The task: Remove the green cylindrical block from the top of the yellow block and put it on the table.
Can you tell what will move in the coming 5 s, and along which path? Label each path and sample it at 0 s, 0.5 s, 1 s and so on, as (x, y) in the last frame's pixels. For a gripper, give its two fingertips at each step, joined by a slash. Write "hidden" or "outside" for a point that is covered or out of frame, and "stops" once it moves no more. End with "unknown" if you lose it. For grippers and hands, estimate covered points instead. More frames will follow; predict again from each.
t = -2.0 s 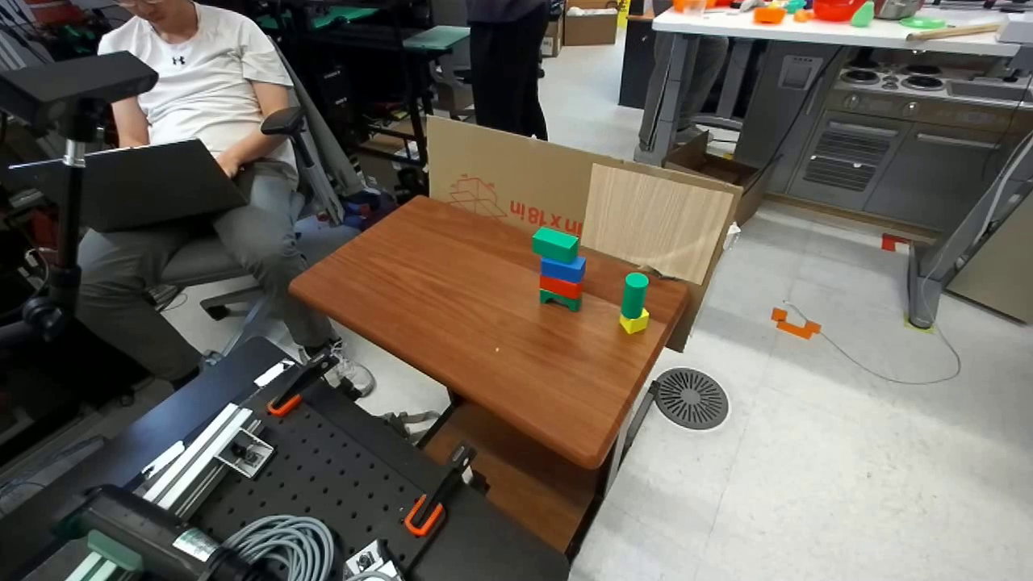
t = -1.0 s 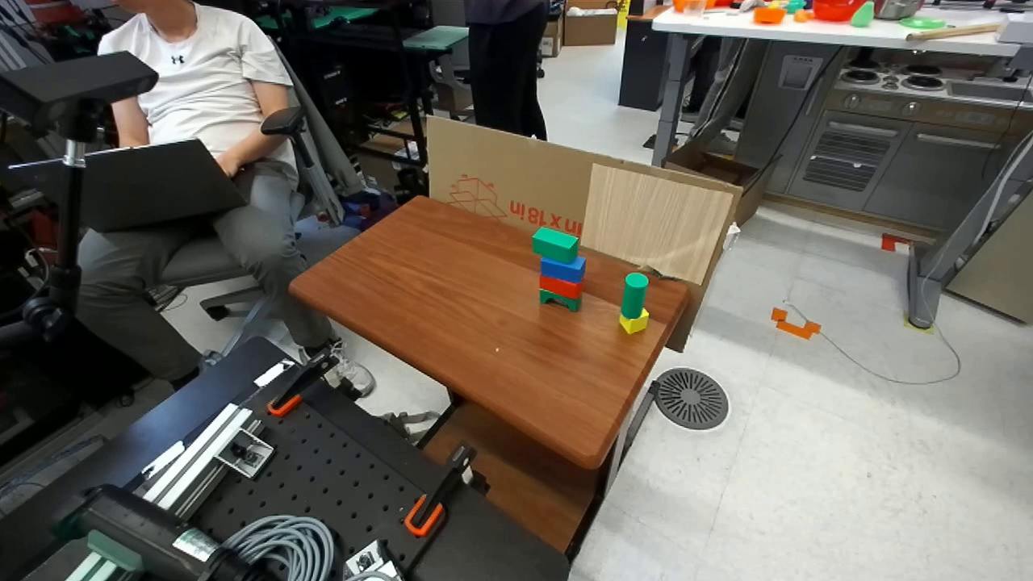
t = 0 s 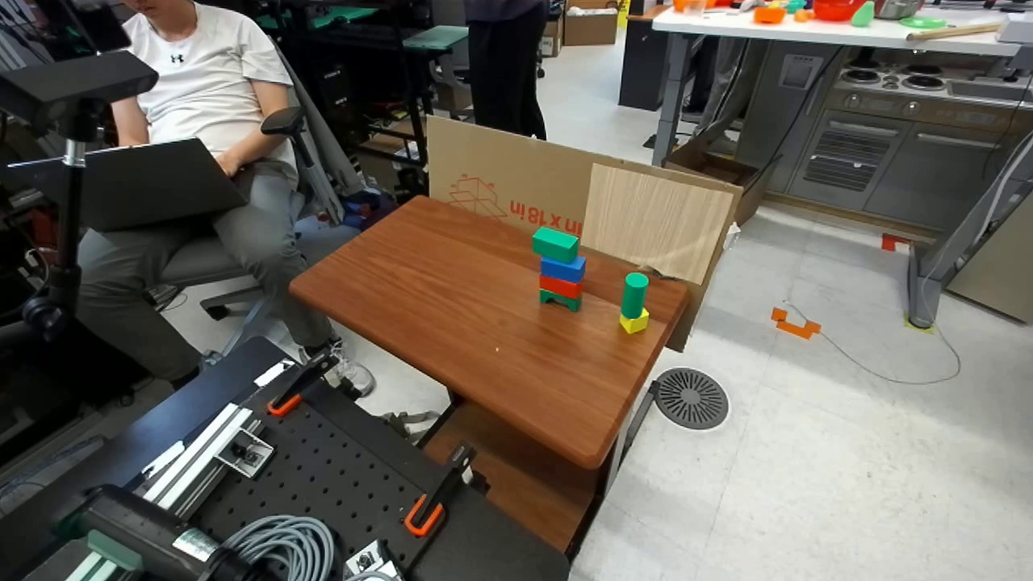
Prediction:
gripper: (119, 47)/(76, 25) (352, 135)/(311, 104) (439, 195)/(408, 156) (495, 245)/(473, 201) (554, 271)/(537, 226) (622, 275)/(599, 229) (660, 282)/(627, 239) (663, 280)/(623, 243) (657, 289)/(616, 254) (652, 291)/(610, 257) (649, 299)/(607, 265)

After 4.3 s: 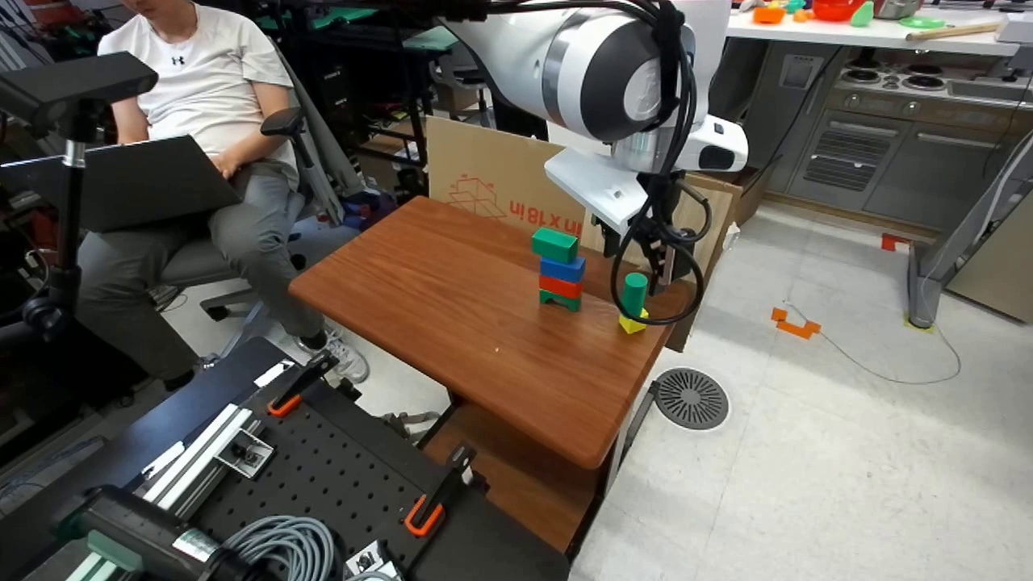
green cylindrical block: (634, 295) (630, 292) (626, 288) (612, 280) (559, 249) (506, 218) (449, 203) (398, 219) (383, 261) (390, 269) (392, 270)
gripper: (654, 291)/(612, 257) (650, 295)/(608, 261) (643, 305)/(608, 276) (630, 291)/(615, 279) (627, 247)/(610, 236) (573, 211)/(555, 201) (445, 216)/(430, 208) (410, 226)/(397, 219) (392, 266)/(381, 259) (398, 274)/(388, 266) (406, 274)/(386, 261)

